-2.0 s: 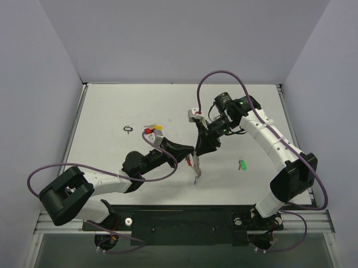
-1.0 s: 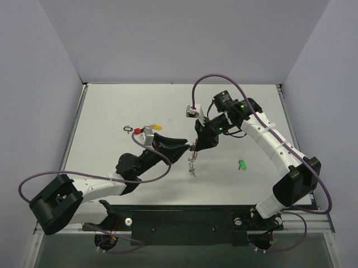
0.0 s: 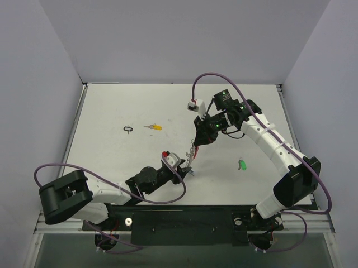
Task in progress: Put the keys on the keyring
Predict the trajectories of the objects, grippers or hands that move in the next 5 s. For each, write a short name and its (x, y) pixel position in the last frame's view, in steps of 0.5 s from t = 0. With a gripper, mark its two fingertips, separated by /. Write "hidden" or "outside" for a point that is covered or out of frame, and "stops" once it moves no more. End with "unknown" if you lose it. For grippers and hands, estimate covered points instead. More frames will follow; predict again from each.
robot's left gripper: (185, 160)/(191, 167) (186, 153)/(193, 159) (191, 153)/(191, 153) (189, 152)/(189, 152) (182, 152)/(189, 159) (188, 150)/(190, 154) (195, 150)/(196, 153) (195, 147)/(197, 151) (192, 144)/(194, 147) (193, 146)/(195, 150) (196, 147)/(197, 148)
robot's right gripper: (194, 145)/(195, 144) (194, 145)/(195, 144) (194, 144)/(194, 143) (195, 145)/(196, 144) (204, 150)/(204, 149) (200, 148)/(200, 146) stops

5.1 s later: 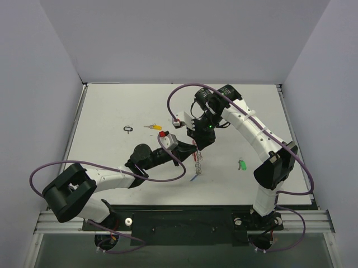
keyring holder with red handle and metal rings: (197, 157) (197, 158) (196, 159) (192, 158) (192, 155) (197, 150) (200, 148) (201, 148) (201, 150) (200, 153) (199, 154)
key with blue tag: (195, 176) (194, 177) (192, 178) (191, 178) (193, 176) (196, 172) (199, 169) (200, 168) (198, 170) (196, 173) (196, 172)
robot's left gripper: (196, 147)/(197, 148) (196, 146)/(197, 148) (197, 147)/(197, 147) (189, 148)/(189, 148) (191, 144)/(191, 144) (198, 135)/(198, 135) (200, 136)/(200, 136) (201, 137)/(201, 137) (201, 137)/(201, 137) (201, 143)/(201, 143) (200, 147)/(200, 147)
robot's right gripper: (199, 150)/(199, 149) (199, 150)/(199, 149) (199, 151)/(199, 149) (213, 154)/(210, 143) (207, 155)/(204, 145) (208, 144)/(207, 136) (204, 144)/(203, 137) (203, 142)/(203, 140) (203, 142)/(203, 140) (205, 147)/(205, 146) (208, 148)/(208, 147)

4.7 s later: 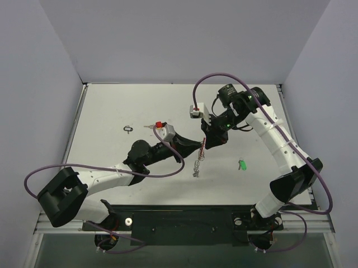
robot's left gripper: (201, 144)/(201, 144) (197, 147)/(197, 147) (191, 143)/(191, 143) (195, 145)/(195, 145) (196, 145)/(196, 145) (193, 142)/(195, 147) (186, 142)/(192, 155) (192, 144)/(196, 153) (196, 142)/(198, 147) (198, 147)/(198, 147) (192, 147)/(192, 147)
robot's right gripper: (206, 148)/(206, 147) (208, 150)/(208, 142) (208, 157)/(204, 145) (200, 150)/(198, 142) (197, 148)/(196, 146) (197, 148)/(197, 146) (199, 146)/(199, 144) (200, 147)/(200, 146) (199, 148)/(199, 146) (200, 149)/(200, 148) (207, 149)/(206, 138)

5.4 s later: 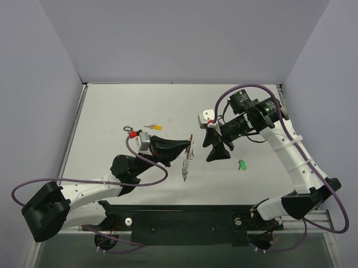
keyring holder with red handle and metal rings: (189, 153) (191, 158) (195, 153) (196, 155) (194, 157) (196, 157) (198, 157) (200, 156) (200, 158) stops
key with blue tag: (185, 176) (189, 184) (196, 172) (200, 173) (195, 179) (197, 178) (198, 177) (201, 175) stops
robot's left gripper: (189, 142)/(189, 142) (193, 145)/(193, 145) (193, 145)/(193, 145) (193, 145)/(193, 145) (193, 145)/(193, 145) (193, 145)/(193, 145) (193, 145)/(194, 145) (185, 142)/(189, 152) (194, 146)/(197, 154) (197, 145)/(199, 151) (199, 144)/(200, 148)
robot's right gripper: (207, 159)/(203, 147) (199, 151)/(196, 143) (195, 149)/(194, 145) (195, 149)/(194, 145) (195, 150)/(194, 146) (195, 149)/(194, 146) (196, 148)/(195, 147) (201, 151)/(201, 150) stops

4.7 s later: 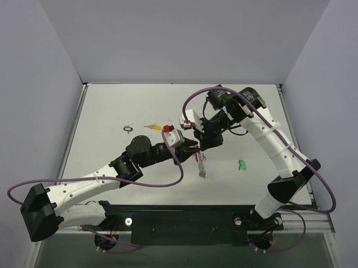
keyring holder with red handle and metal rings: (200, 159) (199, 159) (198, 158) (195, 161) (191, 161) (191, 159) (192, 159) stops
key with blue tag: (202, 175) (200, 174) (196, 177) (197, 182) (194, 183) (189, 180) (191, 180) (192, 180) (192, 182) (194, 182) (191, 180)
robot's left gripper: (198, 143)/(200, 148) (199, 145)/(200, 148) (200, 148)/(200, 148) (194, 148)/(194, 148) (191, 148)/(191, 148) (193, 149)/(193, 149) (194, 149)/(194, 149) (195, 149)/(195, 149) (192, 149)/(194, 153) (190, 148)/(193, 155) (194, 152)/(195, 156)
robot's right gripper: (201, 150)/(201, 149) (201, 151)/(201, 149) (202, 151)/(201, 150) (209, 153)/(207, 142) (210, 164)/(204, 151) (204, 159)/(200, 151) (199, 157)/(197, 151) (197, 153)/(196, 152) stops

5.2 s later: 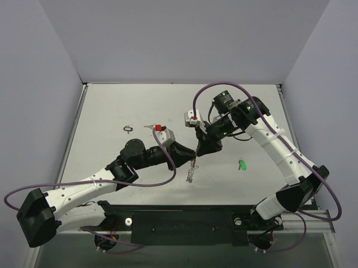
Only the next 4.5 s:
keyring holder with red handle and metal rings: (194, 161) (195, 161) (196, 164) (195, 164) (192, 163) (192, 170) (187, 172) (190, 171) (188, 152) (189, 160)
key with blue tag: (189, 179) (195, 181) (200, 185) (197, 184) (191, 181) (192, 192) (186, 194) (184, 190) (184, 171) (183, 186)
robot's left gripper: (194, 152)/(196, 155) (195, 152)/(195, 153) (195, 152)/(195, 153) (195, 153)/(195, 153) (192, 156)/(192, 156) (191, 160)/(191, 160) (186, 163)/(186, 163) (189, 162)/(189, 162) (188, 144)/(188, 144) (191, 141)/(191, 141)
robot's right gripper: (197, 156)/(197, 154) (197, 156)/(197, 154) (197, 156)/(197, 154) (197, 158)/(197, 153) (212, 155)/(211, 144) (220, 159)/(221, 149) (225, 161)/(227, 152) stops

